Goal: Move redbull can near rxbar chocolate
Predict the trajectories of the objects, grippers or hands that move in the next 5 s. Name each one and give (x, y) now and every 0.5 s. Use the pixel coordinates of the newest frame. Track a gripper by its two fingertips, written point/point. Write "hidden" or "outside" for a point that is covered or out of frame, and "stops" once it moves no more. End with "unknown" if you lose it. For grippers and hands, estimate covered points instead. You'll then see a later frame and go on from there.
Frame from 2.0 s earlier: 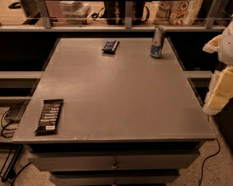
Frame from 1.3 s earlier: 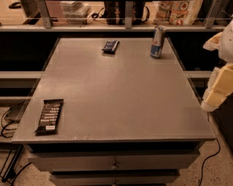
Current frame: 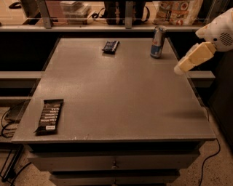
Red Bull can: (158, 42) (158, 42) (158, 42) (158, 42) (158, 42) (158, 42) (158, 42) (158, 42) (158, 42) (155, 42) (151, 41)
robot gripper: (177, 71)/(197, 33) (175, 68)/(197, 33) (175, 67)/(196, 32) (168, 63)/(193, 30) (160, 57)/(188, 29) (156, 51)/(184, 28) (151, 48)/(180, 28) (146, 45)/(172, 30) (141, 44)/(162, 30) (141, 42)/(152, 32) (139, 39)/(146, 31)

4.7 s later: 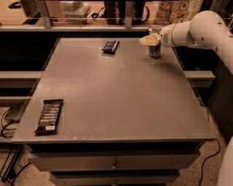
Red Bull can: (155, 42) (149, 40) (144, 38) (140, 39) (133, 41) (116, 44) (105, 47) (95, 50) (77, 55) (63, 65) (59, 74)
robot gripper: (141, 41)/(149, 33) (138, 38)/(145, 30) (135, 34)/(141, 27) (130, 36)/(136, 28) (123, 39)/(129, 31) (106, 42)/(111, 33) (96, 45)/(101, 35) (86, 48)/(91, 38) (67, 55)/(72, 43) (54, 66)/(59, 53) (49, 76)/(54, 61)

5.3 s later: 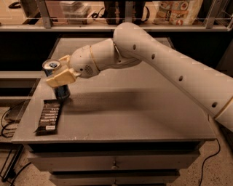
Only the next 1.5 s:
Red Bull can: (57, 80) (63, 81) (68, 82) (71, 83)
robot gripper: (47, 82)/(52, 66) (54, 91)/(61, 62) (58, 96)/(68, 58) (59, 98)/(71, 56)

